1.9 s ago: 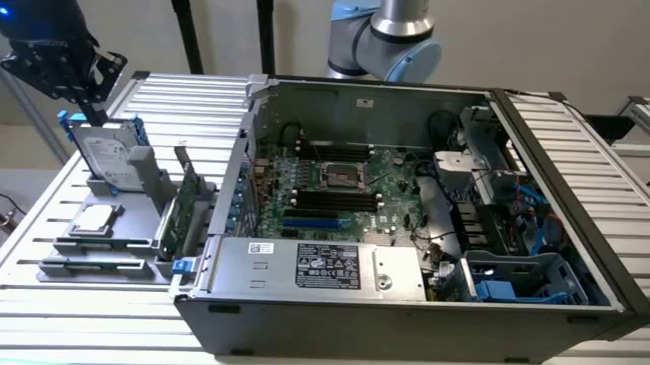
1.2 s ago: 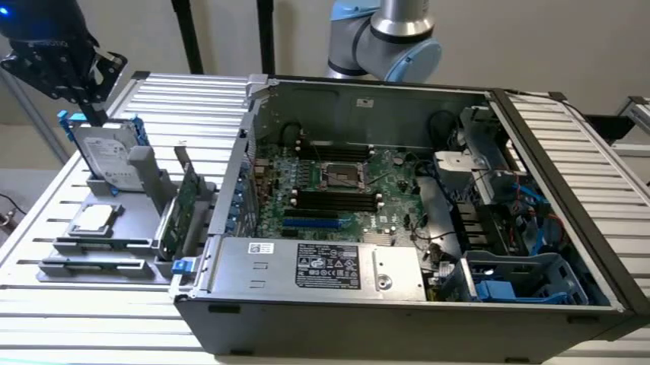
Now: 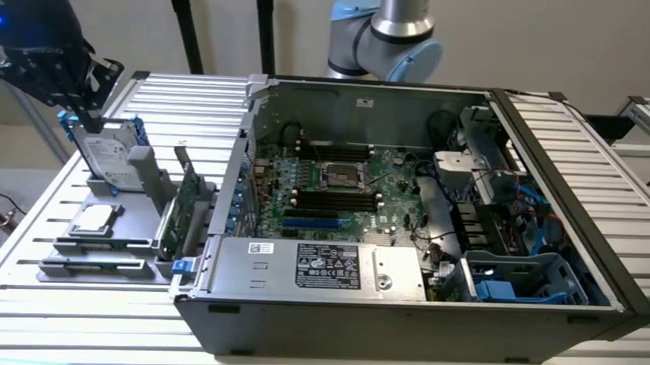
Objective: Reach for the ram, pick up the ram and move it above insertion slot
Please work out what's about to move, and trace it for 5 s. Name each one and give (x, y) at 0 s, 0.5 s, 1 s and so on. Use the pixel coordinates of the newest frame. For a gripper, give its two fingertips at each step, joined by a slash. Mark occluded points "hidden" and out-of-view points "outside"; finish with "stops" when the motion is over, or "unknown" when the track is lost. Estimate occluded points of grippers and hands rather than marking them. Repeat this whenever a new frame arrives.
gripper: (99, 127)/(99, 127) (93, 138)/(93, 137) (86, 146)/(86, 146) (78, 154)/(77, 154) (71, 163)/(70, 163) (64, 172)/(63, 172) (60, 178)/(60, 178) stops

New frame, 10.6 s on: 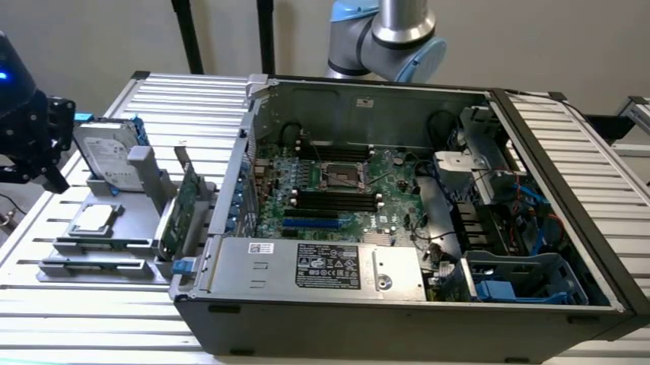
gripper: (59, 189)/(59, 189) (60, 190)/(59, 191) (61, 192)/(60, 193) (59, 194)/(59, 194) (56, 196)/(56, 196) (55, 195)/(54, 196) (59, 190)/(50, 202) (62, 191)/(51, 208) (65, 197)/(54, 213) (68, 203)/(56, 220) (70, 210)/(58, 227)

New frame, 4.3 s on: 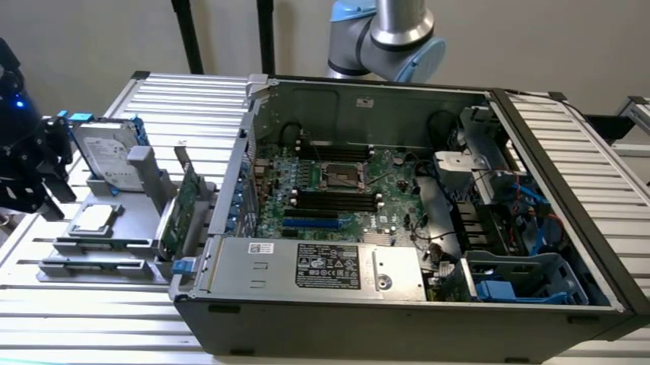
gripper: (67, 200)/(55, 217) (69, 207)/(57, 224) (71, 214)/(59, 231) (73, 220)/(62, 237) (76, 225)/(65, 243) (78, 231)/(67, 248) (80, 235)/(69, 253) (82, 239)/(71, 256) (84, 241)/(74, 259) (86, 244)/(76, 261) (88, 247)/(77, 265)

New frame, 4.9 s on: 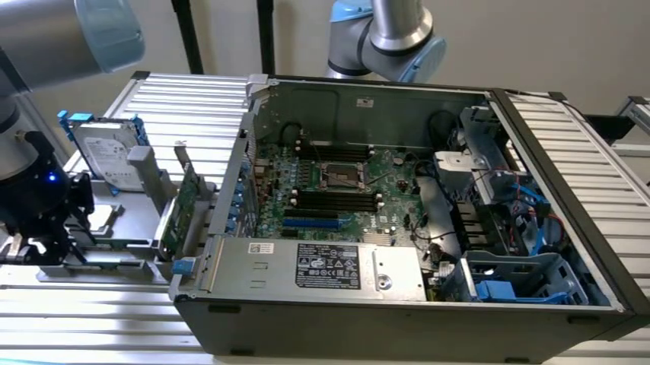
gripper: (87, 246)/(77, 264) (89, 250)/(79, 268) (91, 254)/(81, 271) (93, 257)/(84, 274) (95, 259)/(85, 276) (97, 258)/(87, 275) (99, 257)/(89, 275) (100, 258)/(91, 275) (101, 259)/(92, 276) (100, 264)/(96, 272) (99, 266)/(97, 270)

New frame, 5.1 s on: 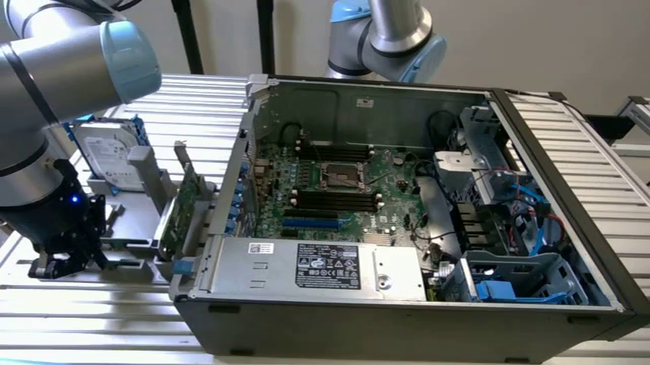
green RAM stick: (92, 266) (92, 266) (92, 266) (92, 266) (92, 266) (92, 265) (92, 264) (91, 262) (89, 259) (86, 255) (81, 250)
gripper: (98, 266)/(97, 270) (97, 267)/(96, 269) (97, 267)/(96, 269) (97, 267)/(96, 269) (97, 267)/(96, 269) (97, 266)/(96, 268) (96, 265)/(95, 267) (95, 263)/(94, 266) (93, 261)/(92, 263) (91, 258)/(90, 261) (86, 253)/(85, 255)

